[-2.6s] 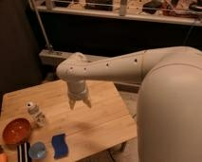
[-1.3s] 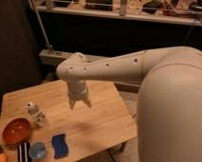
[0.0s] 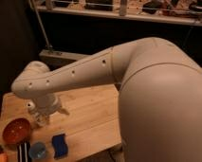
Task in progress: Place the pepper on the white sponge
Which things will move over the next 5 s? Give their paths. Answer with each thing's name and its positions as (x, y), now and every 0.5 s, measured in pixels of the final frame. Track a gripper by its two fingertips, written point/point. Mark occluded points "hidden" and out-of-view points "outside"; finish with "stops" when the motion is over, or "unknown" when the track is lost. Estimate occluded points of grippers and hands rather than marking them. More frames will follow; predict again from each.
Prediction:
robot's right gripper: (45, 124)/(66, 113) (23, 139)/(48, 123) (23, 138)/(48, 122) (10, 151)/(37, 133) outside/(15, 154) outside outside outside outside outside outside/(1, 159)

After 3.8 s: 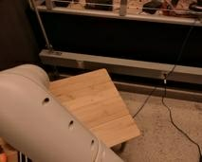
robot's right gripper: outside outside outside/(1, 160) outside outside/(0, 160) outside/(7, 157) outside outside outside outside outside

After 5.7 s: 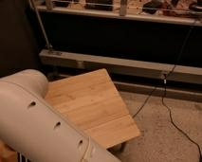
orange toy carrot: (1, 160) (5, 157) (12, 153) (24, 153) (38, 150) (47, 151) (52, 152) (56, 153) (59, 152) (59, 152) (57, 151)
robot's right gripper: outside outside/(2, 151) (3, 154)/(12, 147) (18, 151)/(26, 145) (33, 146)/(41, 142) (41, 146)/(49, 142) (47, 147)/(55, 143) (51, 149)/(58, 146) (49, 150)/(67, 141) (45, 151)/(70, 138) (45, 152)/(69, 140)

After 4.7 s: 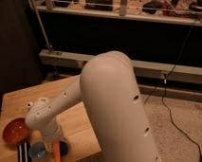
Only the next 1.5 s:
robot's right gripper: (45, 151)/(69, 139) (45, 151)/(69, 139) (48, 145)/(73, 134) (56, 139)/(81, 132)

